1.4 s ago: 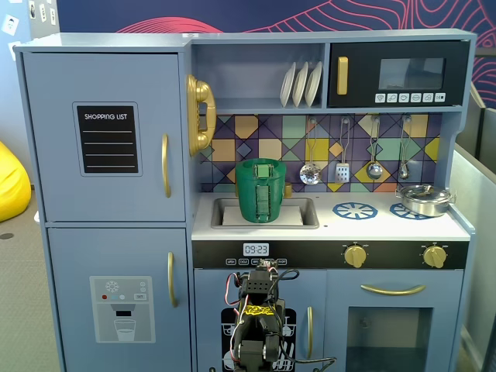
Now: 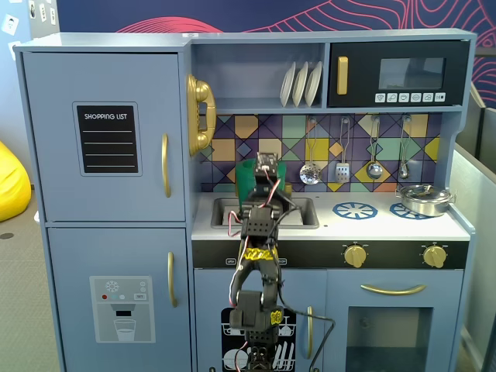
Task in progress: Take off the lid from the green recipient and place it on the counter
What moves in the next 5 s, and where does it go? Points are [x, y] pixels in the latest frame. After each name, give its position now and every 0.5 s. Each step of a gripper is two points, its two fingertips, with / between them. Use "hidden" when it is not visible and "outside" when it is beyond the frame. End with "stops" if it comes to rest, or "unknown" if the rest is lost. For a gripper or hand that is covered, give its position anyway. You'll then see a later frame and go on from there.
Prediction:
green plastic lid: [261, 168] [261, 168] [261, 168] [259, 165] [255, 159] [276, 168] [313, 185] [350, 202] [348, 210] [346, 215] [345, 216]
robot gripper: [274, 187]/[260, 186] [273, 173]/[257, 174] [269, 168]/[257, 169] [265, 165]/[256, 166] [261, 159]/[251, 160] [279, 168]/[270, 168] [313, 187]/[304, 185] [346, 205]/[338, 202] [346, 212]/[337, 209] [347, 217]/[335, 212] [321, 211]/[307, 207]

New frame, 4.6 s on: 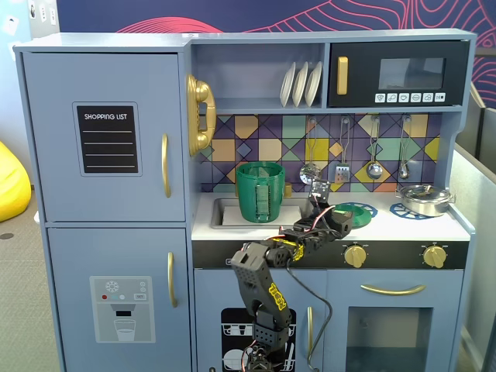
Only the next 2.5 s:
robot gripper: [348, 217]/[334, 212] [314, 209]/[301, 205] [265, 246]/[259, 246] [260, 269]/[255, 269] [261, 275]/[258, 275] [263, 273]/[260, 273]

